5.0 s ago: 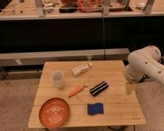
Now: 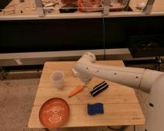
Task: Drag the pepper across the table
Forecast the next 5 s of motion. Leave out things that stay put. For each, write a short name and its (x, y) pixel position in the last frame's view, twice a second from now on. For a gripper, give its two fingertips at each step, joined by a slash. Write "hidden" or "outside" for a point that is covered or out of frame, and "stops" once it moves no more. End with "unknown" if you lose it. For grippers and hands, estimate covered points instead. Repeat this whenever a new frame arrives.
robot's right gripper: (90, 91)/(79, 79) (90, 92)/(78, 81) (89, 93)/(77, 82) (88, 93)/(76, 84) (88, 94)/(76, 85) (87, 95)/(75, 85) (87, 95)/(75, 85) (87, 96)/(75, 86) (86, 96)/(75, 86) stops

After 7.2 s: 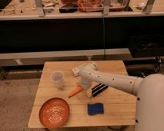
orange carrot-shaped toy vegetable: (77, 91) (77, 91) (78, 92) (77, 92) (77, 92) (77, 93) (76, 95) (77, 97) (78, 99) (79, 100) (81, 101)
robot's right gripper: (87, 97)/(77, 86) (87, 97)/(77, 86) (85, 96)/(79, 88) (86, 95)/(79, 88) (86, 96)/(78, 87) (84, 94)/(80, 90) (83, 94)/(82, 93) (84, 95)/(83, 95) (85, 97)/(84, 96) (86, 98)/(85, 97) (88, 99)/(88, 98)

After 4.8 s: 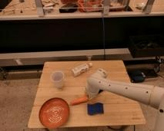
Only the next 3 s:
orange carrot-shaped toy vegetable: (80, 101) (83, 101) (85, 101) (90, 102) (95, 103) (99, 105) (101, 106)
black block with white stripes: (99, 88) hidden hidden (102, 87) (103, 87) stops
robot's right gripper: (87, 98)/(86, 98) (90, 99)/(89, 99) (93, 99)/(92, 98) (97, 99)/(96, 98) (101, 99)/(100, 98) (105, 100)/(104, 99) (107, 101)/(107, 101)

